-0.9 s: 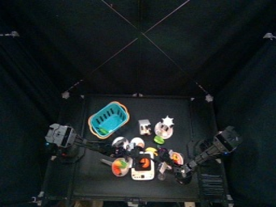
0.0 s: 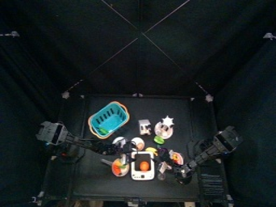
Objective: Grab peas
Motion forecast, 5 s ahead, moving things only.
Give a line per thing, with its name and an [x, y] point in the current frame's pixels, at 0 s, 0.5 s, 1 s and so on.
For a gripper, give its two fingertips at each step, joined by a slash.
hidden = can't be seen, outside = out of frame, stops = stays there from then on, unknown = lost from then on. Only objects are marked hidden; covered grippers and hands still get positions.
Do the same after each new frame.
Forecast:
teal basket with orange handles: [109, 120] [109, 120] [109, 120] [109, 120] [108, 122] [107, 125] stops
robot's left gripper: [138, 148]/[138, 159] [130, 137]/[130, 147] [115, 120]/[116, 130] [106, 119]/[106, 129] [104, 123]/[103, 133] [104, 126]/[103, 136] [103, 128]/[102, 137] [104, 128]/[103, 137] [105, 127]/[104, 135] [106, 126]/[105, 133] [109, 126]/[107, 135]

